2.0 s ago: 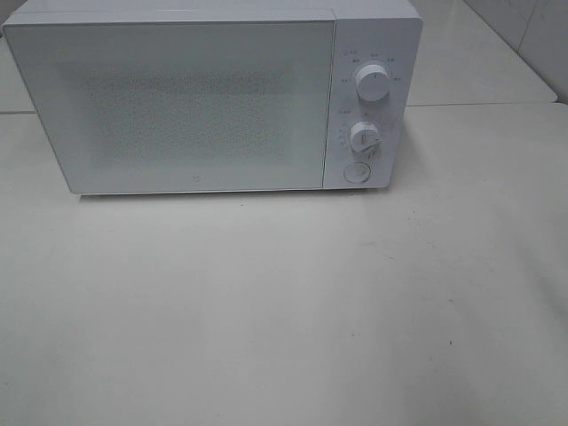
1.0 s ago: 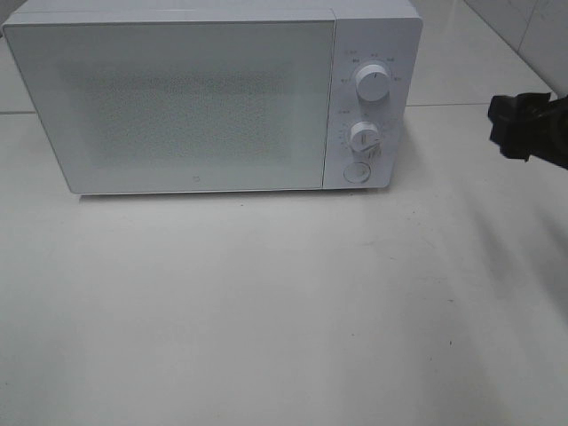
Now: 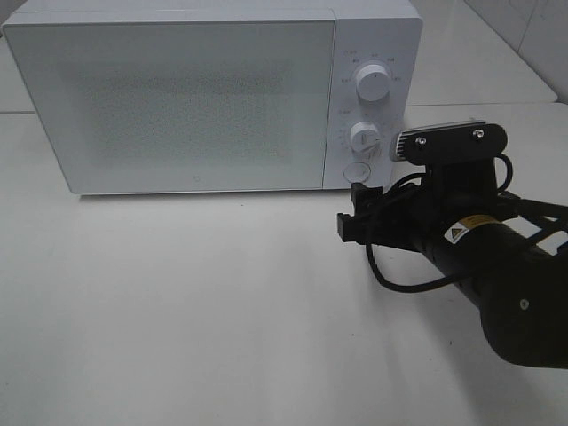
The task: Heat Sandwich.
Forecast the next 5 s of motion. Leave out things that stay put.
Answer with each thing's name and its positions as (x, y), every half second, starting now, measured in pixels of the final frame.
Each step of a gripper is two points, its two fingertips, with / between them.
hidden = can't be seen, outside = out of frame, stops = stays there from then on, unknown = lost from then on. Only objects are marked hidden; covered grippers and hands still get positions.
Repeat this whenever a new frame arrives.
white microwave door: (181, 108) (181, 108) (181, 108) (181, 108) (181, 108) (181, 108) (181, 108) (181, 108) (181, 108) (181, 108) (177, 126)
black robot gripper: (353, 187)/(361, 187) (354, 183)/(362, 183) (371, 176)/(376, 179) (384, 177)/(388, 181) (385, 197)/(387, 203) (383, 192)/(385, 198) (372, 180)/(374, 185) (361, 172)/(363, 178) (356, 171)/(358, 176) stops

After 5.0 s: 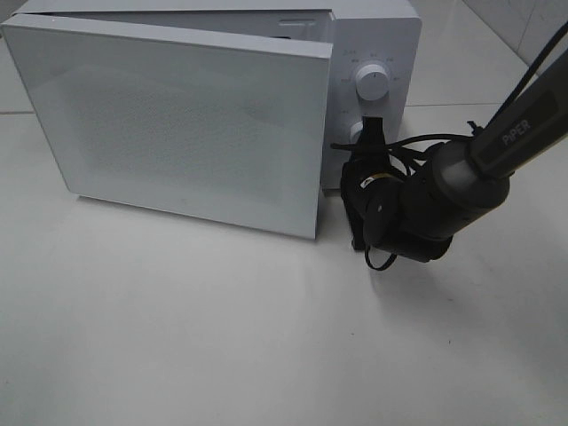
white microwave door: (177, 126) (128, 181) (98, 197) (94, 201) stops
black robot gripper: (354, 169)/(356, 174) (354, 169)/(356, 174) (355, 166)/(356, 171) (357, 177)/(359, 183) (364, 205)/(367, 211) (346, 213)/(359, 237) (312, 206)/(341, 261) (335, 258)/(357, 282) (414, 293)/(427, 310) (468, 271)/(504, 295) (433, 243)/(450, 303)

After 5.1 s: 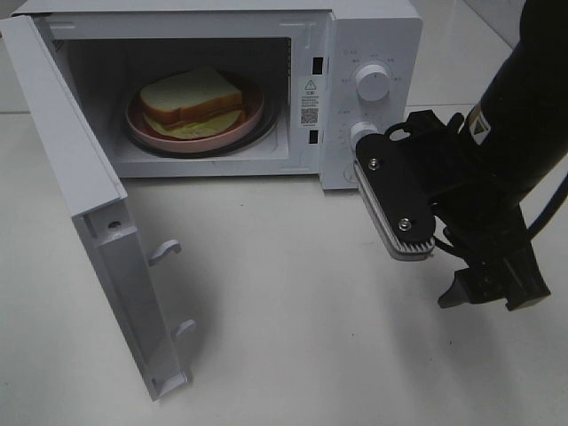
black robot gripper: (426, 238)/(439, 304) (390, 197)/(400, 263) (342, 169)/(352, 228) (289, 149)/(299, 202) (257, 142)/(265, 192) (227, 135)/(234, 181) (211, 130)/(217, 173) (204, 124)/(208, 165) (201, 130)/(203, 174) (203, 140)/(205, 153) (208, 140)/(209, 152)

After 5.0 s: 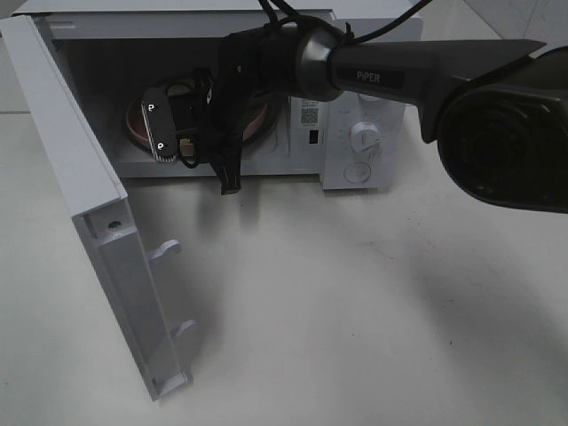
pink plate: (197, 114) (203, 125) (215, 137) (210, 132) (230, 146) (249, 159) (277, 172) (312, 185) (346, 199) (417, 197) (487, 185)
sandwich: (193, 106) (199, 117) (208, 129) (201, 123) (218, 137) (236, 150) (267, 162) (307, 174) (347, 186) (417, 184) (484, 171)
black robot gripper: (208, 140)/(209, 152) (225, 149)/(227, 161) (247, 157)/(248, 169) (253, 155)/(254, 168) (274, 170)/(274, 183) (295, 184)/(294, 198) (323, 207)/(324, 223) (356, 236)/(362, 254) (389, 265)/(399, 286) (448, 266)/(458, 287) (509, 245)/(516, 264)

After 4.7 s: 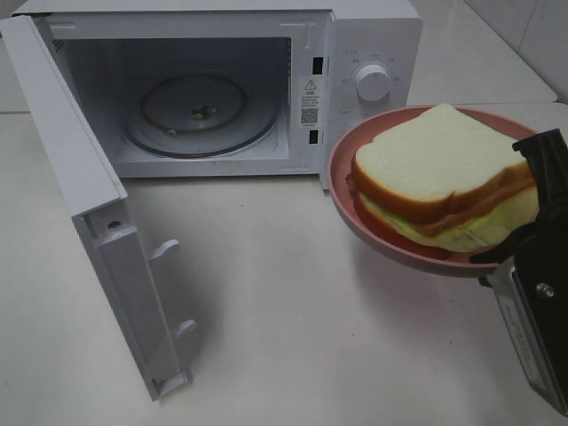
pink plate: (446, 191) (514, 182) (543, 174) (557, 196) (561, 238) (564, 272) (561, 277) (561, 276) (559, 272) (556, 267) (554, 264)
sandwich: (446, 178) (509, 167) (547, 162) hidden hidden hidden (565, 264) (565, 264) (564, 261) (563, 256) (561, 253)
black robot gripper: (470, 259)/(480, 280) (534, 236)/(540, 254) (547, 208)/(551, 223) (548, 213)/(550, 227) (541, 238)/(542, 253) (535, 259)/(534, 274) (531, 262)/(529, 276) (533, 267)/(529, 281) (530, 274)/(521, 291) (533, 271)/(506, 298) (536, 269)/(507, 306)

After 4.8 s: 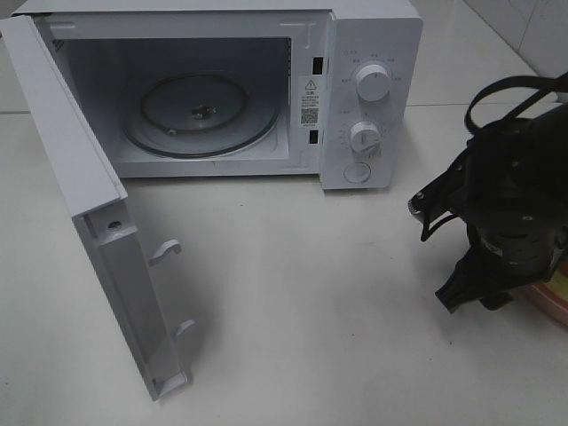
black robot gripper: (535, 269)/(497, 302) (537, 269)/(521, 311) (540, 268)/(545, 321) (541, 268)/(564, 328) outside outside outside outside outside outside outside

